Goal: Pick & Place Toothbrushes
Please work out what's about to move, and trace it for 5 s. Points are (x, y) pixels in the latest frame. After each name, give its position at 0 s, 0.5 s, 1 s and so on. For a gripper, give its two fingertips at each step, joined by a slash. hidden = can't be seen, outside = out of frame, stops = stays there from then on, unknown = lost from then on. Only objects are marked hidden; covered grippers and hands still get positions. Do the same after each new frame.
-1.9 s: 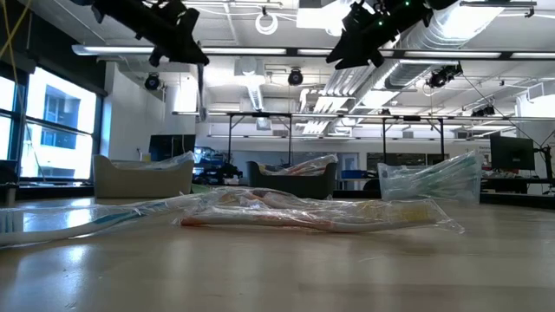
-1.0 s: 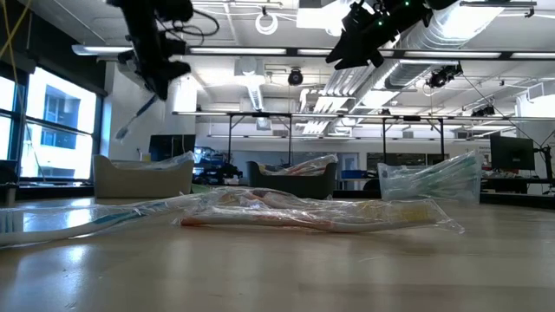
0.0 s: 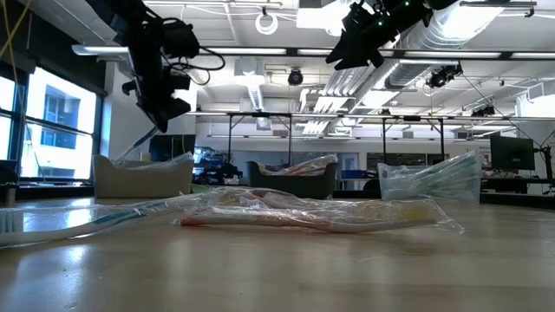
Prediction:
wrapped blue toothbrush: (139, 144) (139, 153) (139, 161) (139, 168) stops
robot's left gripper: (161, 130)/(163, 131) (153, 133)/(155, 134) (153, 141)/(155, 143) (155, 140)/(166, 145) (171, 137)/(179, 138) (179, 136)/(182, 136) (194, 114)/(198, 114) (208, 64)/(210, 62) (192, 10)/(193, 6) outside (159, 11)/(160, 7)
robot's right gripper: (327, 62)/(335, 68) (327, 63)/(336, 70) (328, 65)/(336, 71) (328, 66)/(337, 72) (328, 66)/(337, 72) (329, 66)/(337, 72) (329, 66)/(337, 72) (328, 66)/(336, 72) (325, 58)/(333, 65) (321, 46)/(329, 53) (318, 55)/(325, 63)

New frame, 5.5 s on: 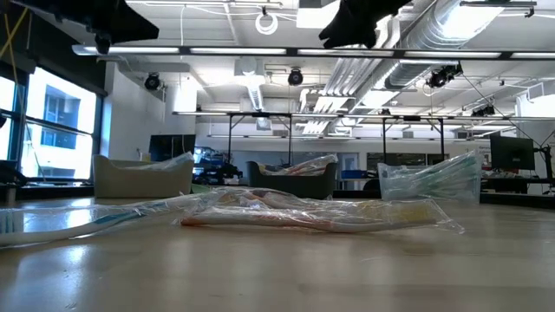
wrapped orange toothbrush: (297, 203) (297, 203) (297, 203) (297, 203) (297, 203) (298, 203) (303, 204) (326, 196) (324, 134) (307, 109) (287, 98)
robot's left gripper: (160, 35)/(160, 32) (142, 19)/(142, 14) (140, 16)/(140, 11) (140, 20)/(140, 15) (140, 21)/(140, 16) (140, 22)/(140, 16) (140, 22)/(140, 16) (140, 22)/(140, 16) (140, 20)/(140, 13) (140, 19)/(140, 13) (140, 23)/(140, 18)
robot's right gripper: (319, 39)/(324, 47) (313, 55)/(316, 63) (303, 89)/(307, 99) (305, 145)/(311, 152) (297, 153)/(304, 158) (284, 181)/(292, 180) (289, 211)/(296, 208) (295, 205)/(296, 205) (290, 127)/(290, 127) (271, 79)/(271, 79) (268, 75)/(268, 75)

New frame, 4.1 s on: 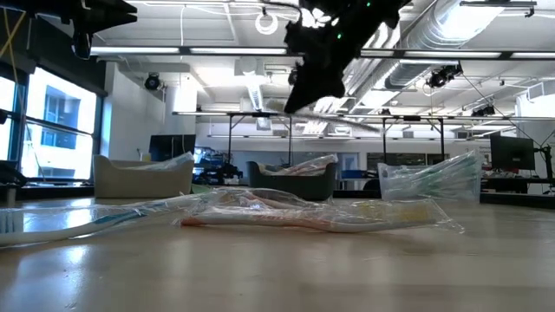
wrapped orange toothbrush: (323, 119) (303, 107) (284, 95) (284, 123) (284, 146) (285, 155) (285, 163) (286, 170) stops
robot's left gripper: (140, 19)/(140, 13) (140, 19)/(140, 13) (139, 26)/(140, 20) (139, 26)/(140, 21) (139, 26)/(140, 21) (139, 26)/(140, 21) (139, 26)/(140, 21) (139, 26)/(140, 21) (139, 26)/(140, 21) (139, 27)/(140, 22) (138, 34)/(139, 29)
robot's right gripper: (288, 112)/(288, 112) (270, 76)/(270, 76) (266, 80)/(266, 80) (268, 107)/(268, 107) (266, 132)/(266, 132) (271, 147)/(271, 147) (274, 153)/(274, 153) (275, 155)/(277, 152) (269, 108)/(271, 107) (256, 83)/(258, 85) (246, 82)/(247, 85)

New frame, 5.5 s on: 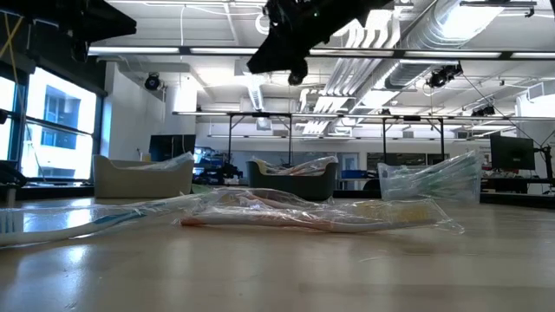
robot's left gripper: (139, 31)/(139, 26) (145, 35)/(145, 30) (180, 50)/(181, 45) (200, 53)/(202, 47) (210, 48)/(213, 41) (228, 22)/(229, 21) (163, 86)/(163, 85) (167, 105)/(167, 105) (144, 148)/(168, 138) (138, 202)/(164, 197) (143, 221)/(170, 217)
robot's right gripper: (251, 66)/(253, 70) (274, 43)/(274, 44) (311, 58)/(311, 59) (333, 66)/(333, 67) (338, 72)/(338, 73) (340, 75)/(340, 75) (343, 80)/(343, 80) (345, 82)/(345, 82) (346, 84)/(346, 85) (346, 84)/(346, 85) (344, 97)/(344, 98)

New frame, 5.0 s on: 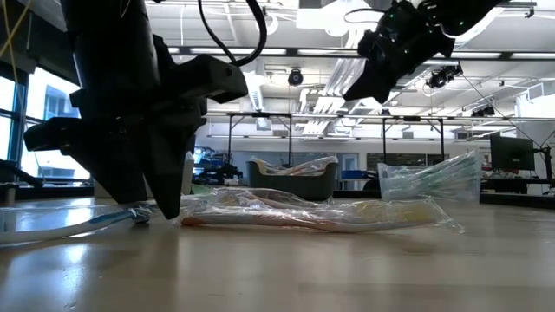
wrapped blue and white toothbrush: (88, 221) (86, 218) (85, 129) (107, 114) (130, 99) (141, 95) (140, 120) (141, 148) (142, 155) (143, 165) (143, 166)
robot's left gripper: (143, 221)/(170, 217) (139, 219)/(147, 218) (134, 148)/(142, 145) (155, 95)/(161, 93) (163, 91)/(166, 90) (156, 95)/(159, 96) (156, 116)/(158, 117) (152, 145)/(154, 146) (148, 149)/(153, 151) (158, 139)/(170, 141) (186, 114)/(200, 112)

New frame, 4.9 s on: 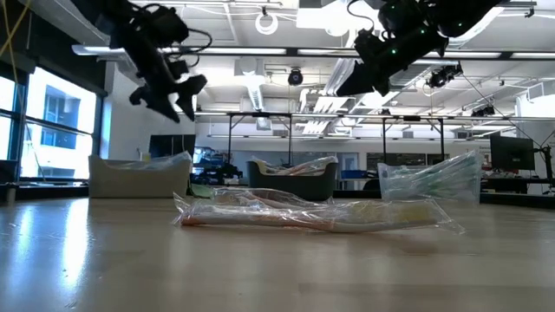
wrapped orange toothbrush: (265, 203) (265, 203) (265, 203) (265, 203) (265, 203) (265, 203) (265, 203) (264, 200) (277, 171) (311, 101) (315, 109)
robot's left gripper: (179, 122)/(193, 120) (202, 90)/(216, 87) (209, 66)/(217, 60) (209, 44)/(211, 42) (209, 14)/(209, 14) outside (217, 1)/(217, 1) outside outside outside outside
robot's right gripper: (337, 94)/(337, 94) (336, 93)/(336, 93) (329, 75)/(329, 76) (309, 53)/(309, 53) (289, 104)/(289, 104) (290, 162)/(291, 168) (283, 206)/(286, 208) (286, 210)/(288, 209) (296, 162)/(296, 162) (324, 84)/(324, 84) (334, 98)/(334, 98)

